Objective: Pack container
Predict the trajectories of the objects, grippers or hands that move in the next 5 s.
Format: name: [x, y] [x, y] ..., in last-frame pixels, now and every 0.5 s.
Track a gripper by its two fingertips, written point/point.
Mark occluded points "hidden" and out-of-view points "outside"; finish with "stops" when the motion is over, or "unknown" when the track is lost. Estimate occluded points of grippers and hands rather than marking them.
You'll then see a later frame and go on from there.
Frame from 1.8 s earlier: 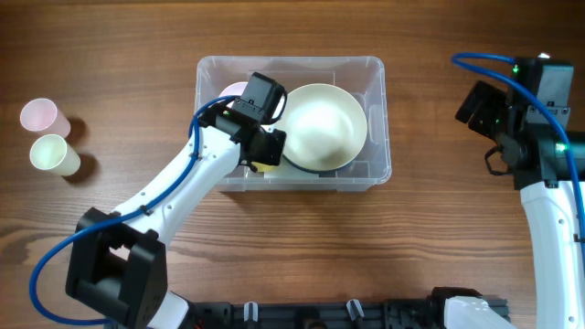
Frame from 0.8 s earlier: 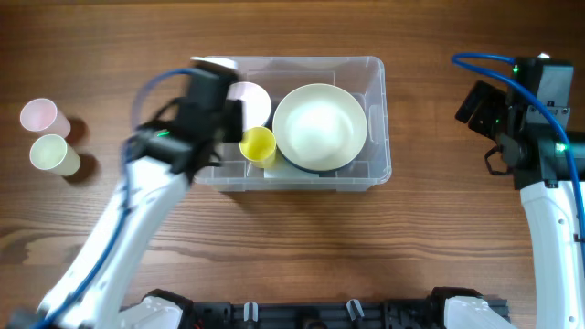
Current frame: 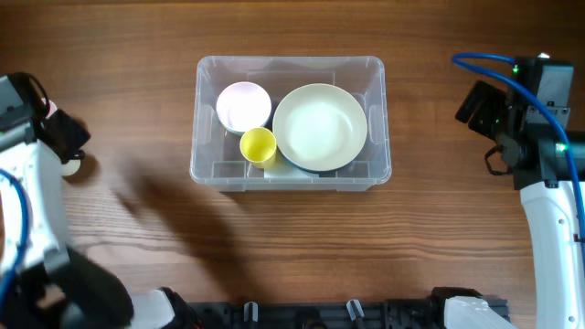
pale green cup: [55, 155] [55, 155] [56, 158] [56, 159] hidden hidden hidden hidden hidden [258, 144] [258, 144]
robot's left gripper: [52, 154]/[73, 135] [61, 152]/[81, 139] [70, 150]/[78, 144] [70, 150]/[74, 148] [78, 150]/[78, 150] [146, 84]/[146, 84] [240, 129]/[240, 129] [271, 144]/[271, 144] [262, 131]/[287, 143] [176, 103]/[210, 106] [42, 105]/[71, 91]

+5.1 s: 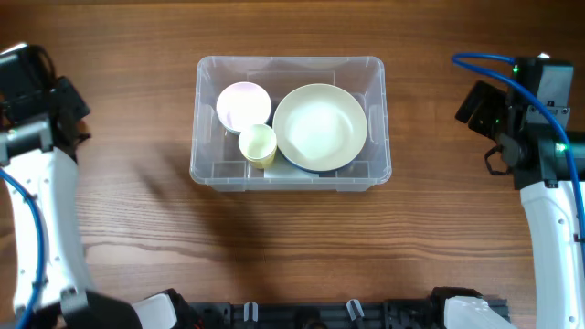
robot's left gripper: [31, 110]/[59, 96] [35, 113]/[65, 104] [40, 106]/[66, 101] [51, 116]/[72, 112] [57, 115]/[67, 114] [62, 115]/[62, 115] [75, 107]/[75, 107] [147, 56]/[147, 56] [256, 134]/[256, 135] [277, 144]/[277, 144] [273, 138]/[273, 138]

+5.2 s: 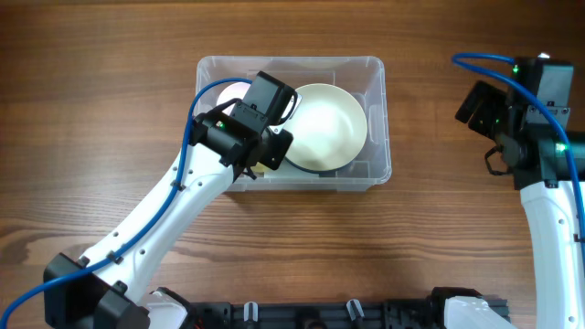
robot's left gripper: [269, 137]/[269, 137] [260, 136]/[277, 146] [144, 85]/[200, 82] [62, 102]/[114, 75] stops
robot's right gripper: [475, 99]/[527, 123] [475, 99]/[527, 123] [475, 99]/[527, 123] [475, 99]/[527, 123] [475, 99]/[527, 123] [490, 92]/[544, 120] [564, 143]/outside [459, 157]/[516, 153] [422, 161]/[477, 155] [415, 166]/[465, 163] [410, 170]/[460, 165]

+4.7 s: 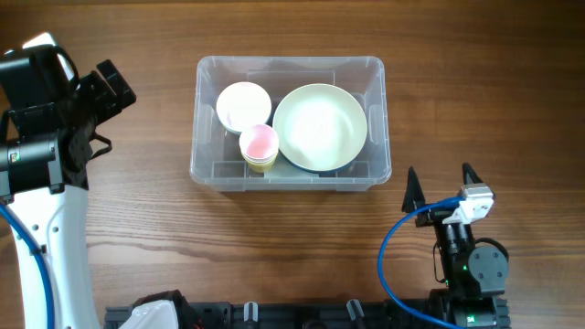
robot's left gripper: [63, 102]/[115, 75] [63, 102]/[115, 75] [63, 102]/[115, 75] [64, 102]/[115, 75] [28, 135]/[95, 108] [50, 256]/[118, 242] [114, 191]/[162, 179] [137, 176]/[182, 168] [145, 179]/[192, 173] [151, 176]/[199, 175] [152, 176]/[200, 176]

